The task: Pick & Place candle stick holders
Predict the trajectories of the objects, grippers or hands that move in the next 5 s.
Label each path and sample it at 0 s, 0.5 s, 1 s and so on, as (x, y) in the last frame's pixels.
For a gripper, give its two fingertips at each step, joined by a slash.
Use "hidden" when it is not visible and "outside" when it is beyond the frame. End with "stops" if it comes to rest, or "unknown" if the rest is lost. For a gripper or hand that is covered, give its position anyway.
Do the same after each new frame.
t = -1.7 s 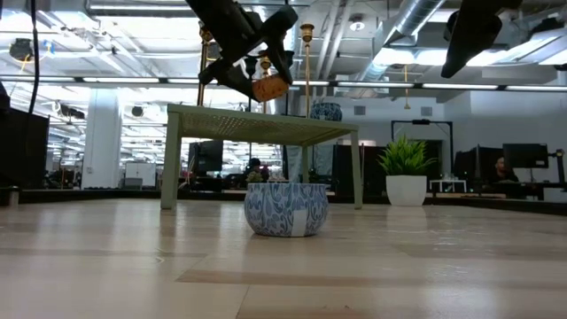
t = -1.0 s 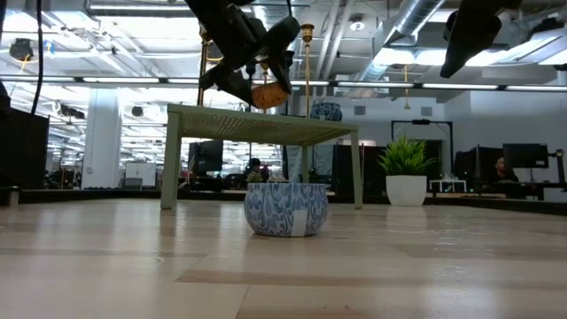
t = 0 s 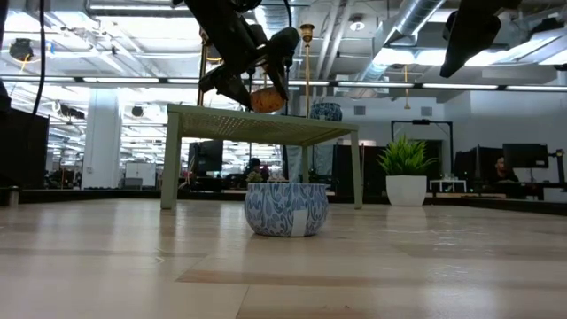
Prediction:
robot's left gripper: (260, 109)/(288, 97) (261, 114)/(289, 102) (261, 116)/(290, 103) (261, 110)/(289, 98) (257, 88)/(283, 75) (258, 37)/(279, 6) outside outside outside outside outside
robot's right gripper: (453, 45)/(443, 75) (453, 45)/(444, 75) (455, 46)/(444, 76) (456, 46)/(445, 76) (455, 46)/(444, 76) (454, 43)/(441, 73) (393, 35)/(381, 68) outside/(312, 60) outside/(282, 16) outside/(281, 21) (254, 28)/(269, 81)

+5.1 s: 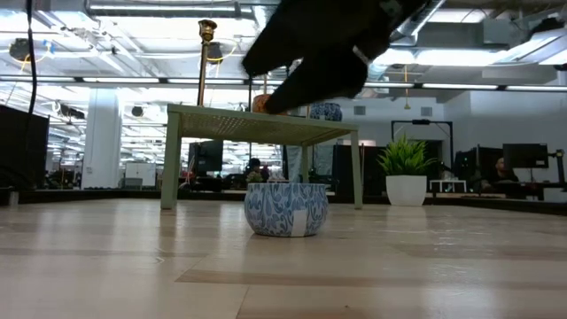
light blue and white patterned candle tin: (286, 209) (286, 209) (286, 209) (289, 209) (276, 146) (254, 102) (230, 63) (217, 58) (213, 75) (208, 93) (208, 97)
robot's right gripper: (249, 60)/(267, 104) (253, 134)/(275, 150) (254, 161)/(275, 172) (265, 230)/(280, 225) (260, 193)/(275, 202) (187, 42)/(213, 71) (194, 42)/(217, 61) (191, 38)/(213, 56) (174, 80)/(198, 91) (180, 97)/(205, 104) (184, 101)/(209, 108)

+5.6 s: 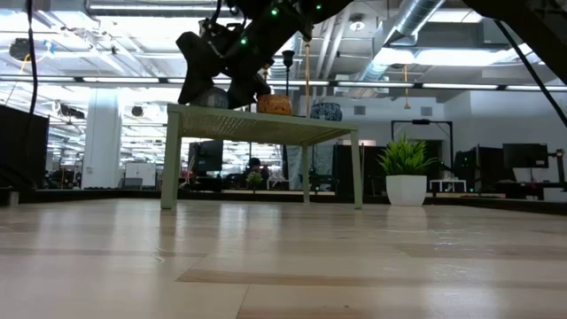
robot's left gripper: outside outside outside outside outside outside outside outside (115, 24)/outside stops
robot's right gripper: (181, 101)/(212, 112) (186, 85)/(217, 96) (223, 8)/(243, 28) outside outside (484, 3)/(489, 32) (474, 36)/(482, 64) (447, 74)/(459, 102) (442, 96)/(458, 124) stops

